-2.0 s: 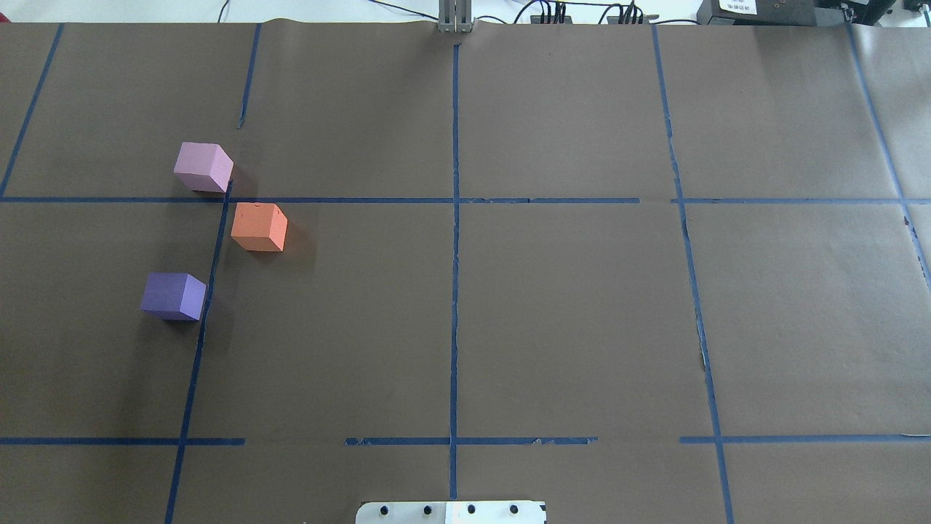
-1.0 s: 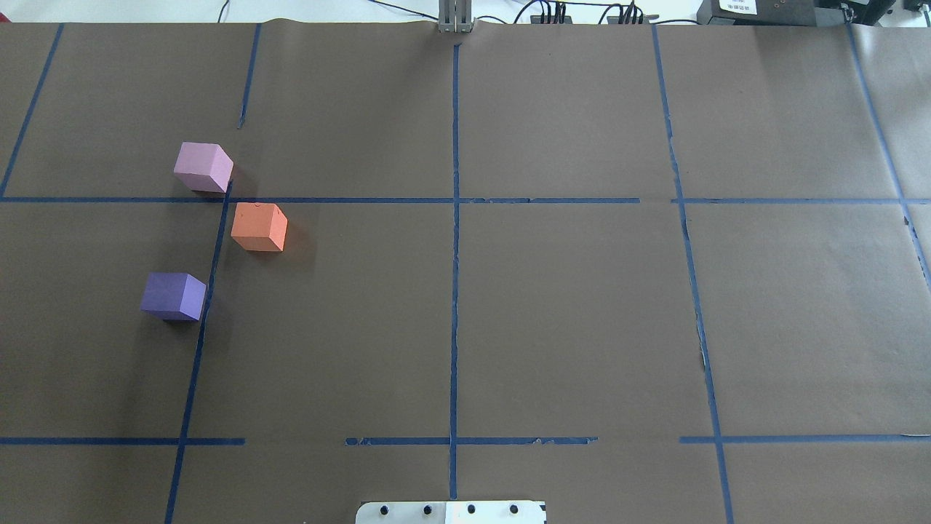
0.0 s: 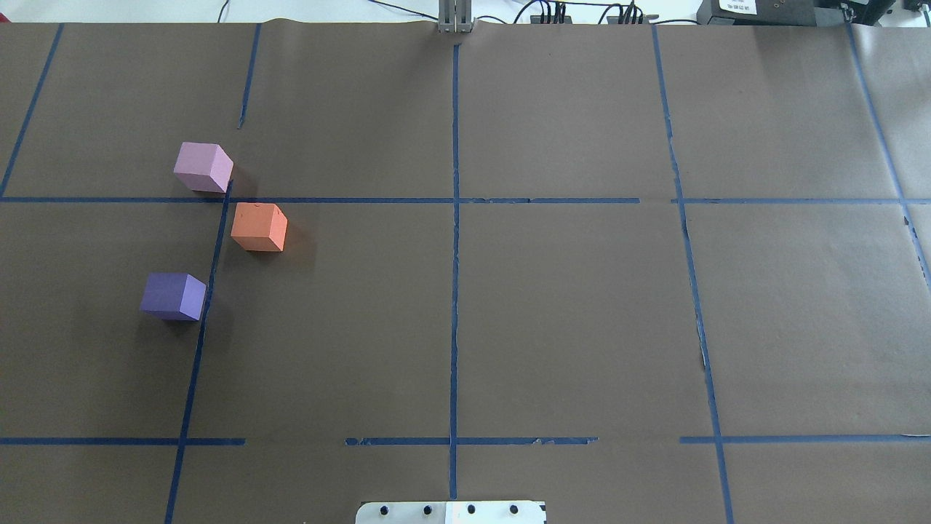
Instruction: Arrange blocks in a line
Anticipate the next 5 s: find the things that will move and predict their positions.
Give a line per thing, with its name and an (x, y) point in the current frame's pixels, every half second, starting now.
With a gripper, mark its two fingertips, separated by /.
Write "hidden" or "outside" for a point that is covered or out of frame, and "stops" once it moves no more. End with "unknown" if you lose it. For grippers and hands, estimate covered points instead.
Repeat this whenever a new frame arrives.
orange block: (259, 227) (259, 227) (259, 227) (259, 227) (259, 227) (259, 227) (259, 227) (259, 227) (257, 224) (214, 188) (171, 152)
robot's left gripper: outside (32, 163)/(87, 166) (169, 199)/(222, 199) (221, 222)/(274, 219) (221, 218)/(274, 215) (226, 224)/(278, 221) (235, 232)/(287, 231) (238, 233)/(287, 232) (242, 233)/(284, 232) (231, 202)/(264, 200) (164, 148)/(201, 150)

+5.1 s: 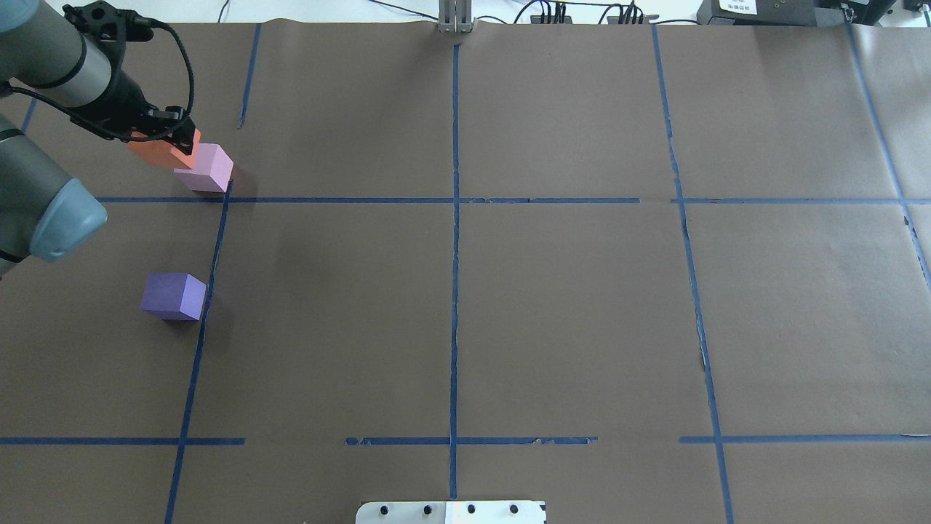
orange block: (163, 146) (140, 165) (150, 194) (170, 217) (179, 226) (185, 228) stops
robot's left gripper: (152, 148)/(190, 150) (123, 167)/(160, 171) (138, 197)/(172, 200) (158, 220)/(190, 223) (165, 230)/(197, 233) (171, 231)/(202, 234) (174, 230)/(206, 232) (173, 231)/(205, 233) (170, 231)/(208, 233) (161, 225)/(211, 228) (149, 213)/(201, 216)

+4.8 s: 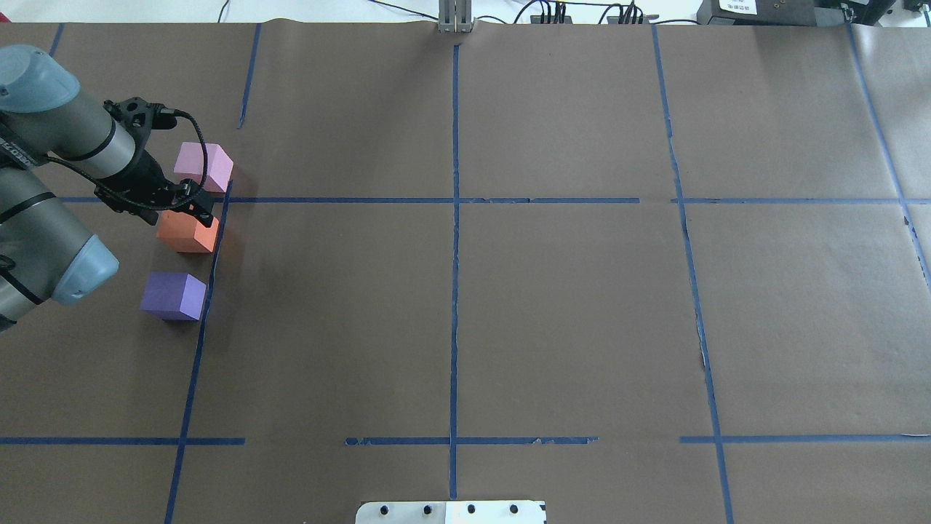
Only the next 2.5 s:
robot's left gripper: (157, 220)/(207, 223) (119, 196)/(173, 197) outside/(55, 183) outside outside outside

